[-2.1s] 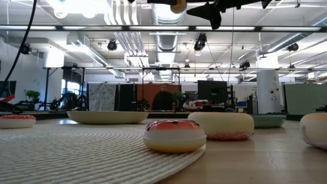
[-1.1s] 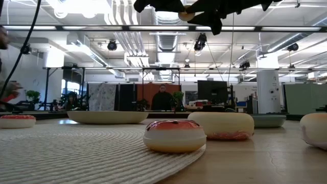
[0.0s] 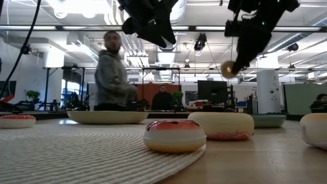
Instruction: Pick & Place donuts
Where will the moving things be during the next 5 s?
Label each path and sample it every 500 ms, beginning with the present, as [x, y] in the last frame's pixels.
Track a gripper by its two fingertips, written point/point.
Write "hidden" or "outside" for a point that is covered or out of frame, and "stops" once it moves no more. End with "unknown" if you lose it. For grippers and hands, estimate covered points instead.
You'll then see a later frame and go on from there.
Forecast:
small yellow donut: [229, 70] [230, 102] [229, 112] hidden hidden hidden hidden hidden hidden hidden hidden
small red sprinkled donut: [17, 122] [17, 122] [17, 122] [17, 122] [17, 122] [17, 122] [15, 122] [14, 122] [17, 121] [70, 90] [138, 57]
small red donut with chocolate drizzle: [175, 136] [175, 136] [175, 136] [175, 136] [175, 136] [175, 136] [170, 136] [165, 136] [164, 138] stops
robot's left gripper: [165, 45]/[173, 42] [165, 44]/[172, 41] [161, 45]/[169, 43] [155, 48]/[162, 46] [122, 57]/[129, 57] [84, 81]/[87, 83] [16, 101]/[19, 105] [14, 110]/[19, 110] [10, 121]/[11, 121] [61, 88]/[61, 88] [136, 57]/[136, 57]
robot's right gripper: [233, 73]/[233, 73] [238, 109]/[238, 109] [235, 115]/[234, 113] [235, 109]/[231, 107] [229, 74]/[230, 76] [239, 68]/[239, 75] [236, 68]/[237, 75] [236, 68]/[236, 75] [235, 68]/[236, 75] [227, 59]/[229, 69] [189, 33]/[194, 52]

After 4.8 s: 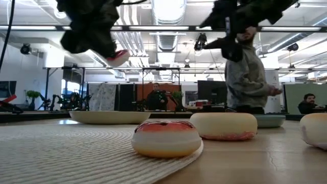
small red sprinkled donut: [118, 58] [161, 55] [182, 49] [186, 51] [213, 68] [249, 89] [250, 111] [249, 117] hidden hidden hidden
robot's left gripper: [115, 59]/[115, 59] [157, 57]/[157, 57] [179, 49]/[179, 49] [182, 51]/[182, 51] [181, 51]/[186, 46] [164, 64]/[175, 55] [160, 65]/[170, 56] [156, 67]/[166, 59] [146, 69]/[149, 56] [160, 96]/[165, 79] [168, 133]/[176, 128]
robot's right gripper: [201, 30]/[204, 48] [186, 36]/[190, 55] [184, 38]/[189, 56] [188, 45]/[191, 58] [190, 53]/[191, 53] [254, 86]/[254, 87] [255, 113]/[256, 113] [249, 106]/[253, 107] [253, 83]/[254, 86] [273, 80]/[272, 84] [278, 78]/[277, 82]

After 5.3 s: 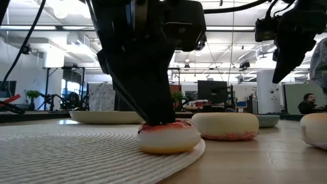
small red donut with chocolate drizzle: [169, 137] [197, 67] [205, 61] [212, 54] [216, 51] [218, 51] [220, 52] [231, 64] [242, 76] [256, 94] [255, 109]
robot's left gripper: [171, 131]/[171, 130] [195, 66]/[195, 66] [212, 51]/[212, 51] [213, 50]/[213, 50] [213, 54]/[213, 54] [214, 52]/[214, 52] [218, 50]/[218, 50] [219, 52]/[219, 52] [215, 56]/[219, 52] [196, 74]/[201, 69] [190, 70]/[196, 64]
robot's right gripper: [277, 79]/[275, 82] [258, 51]/[259, 62] [234, 48]/[239, 64] [224, 48]/[231, 63] [222, 46]/[229, 61] [219, 43]/[225, 58] [217, 44]/[222, 55] [220, 52]/[221, 53] [224, 57]/[224, 57] [255, 91]/[255, 91] [255, 113]/[259, 116]

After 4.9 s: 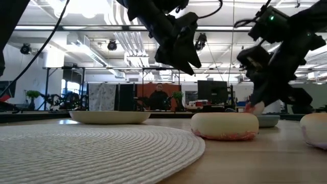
small red donut with chocolate drizzle: [255, 108] [254, 111] [266, 113] [266, 115] [266, 116] stops
robot's left gripper: [192, 72]/[198, 66] [179, 65]/[185, 61] [171, 58]/[176, 54] [165, 59]/[169, 56] [148, 66]/[152, 63] [124, 69]/[130, 67] [126, 73]/[130, 70] [143, 63]/[143, 59] [186, 66]/[181, 67] [225, 92]/[223, 97] [215, 119]/[212, 124]
robot's right gripper: [253, 107]/[255, 109] [253, 113]/[260, 117] [260, 110]/[268, 114] [272, 104]/[278, 105] [258, 89]/[263, 91] [254, 91]/[260, 94] [253, 80]/[257, 85] [260, 70]/[261, 78] [264, 70]/[264, 77] [269, 73]/[268, 79] [276, 81]/[274, 87]

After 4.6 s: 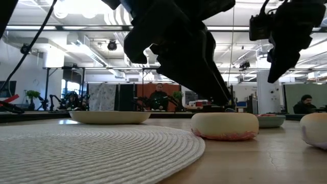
large pink frosted donut: [225, 126] [225, 126] [221, 114] [178, 49] [141, 33] [120, 57] [121, 56] [125, 61] [130, 68] [126, 105] [131, 107]
robot's left gripper: [225, 94]/[222, 98] [215, 123]/[213, 128] [216, 104]/[216, 104] [176, 36]/[176, 36] [141, 21]/[141, 21] [119, 45]/[119, 45] [120, 45]/[120, 45] [123, 49]/[123, 48] [114, 69]/[118, 63] [97, 47]/[102, 41] [89, 54]/[94, 51]
robot's right gripper: [272, 75]/[271, 82] [276, 81]/[273, 87] [270, 76]/[267, 81] [239, 33]/[230, 39] [176, 38]/[174, 44] [143, 43]/[142, 48] [132, 47]/[132, 51] [128, 50]/[129, 55] [134, 62]/[134, 62] [126, 96]/[127, 97] [131, 98]/[138, 105]

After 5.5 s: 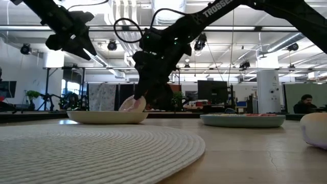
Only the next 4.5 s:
large pink frosted donut: [132, 107] [126, 102] [119, 97] [123, 106] [126, 114] stops
robot's left gripper: [90, 57]/[95, 54] [91, 59]/[96, 56] [91, 59]/[96, 56] [91, 60]/[96, 57] [90, 62]/[95, 59] [92, 89]/[99, 88] [101, 105]/[106, 104] [100, 112]/[105, 111] [101, 117]/[104, 117] [104, 93]/[104, 93]
robot's right gripper: [136, 98]/[142, 104] [130, 96]/[131, 98] [123, 87]/[124, 88] [127, 99]/[131, 104] [135, 102]/[143, 108] [149, 82]/[157, 87] [157, 75]/[165, 80] [158, 76]/[166, 80] [160, 76]/[167, 81] [163, 78]/[170, 82]

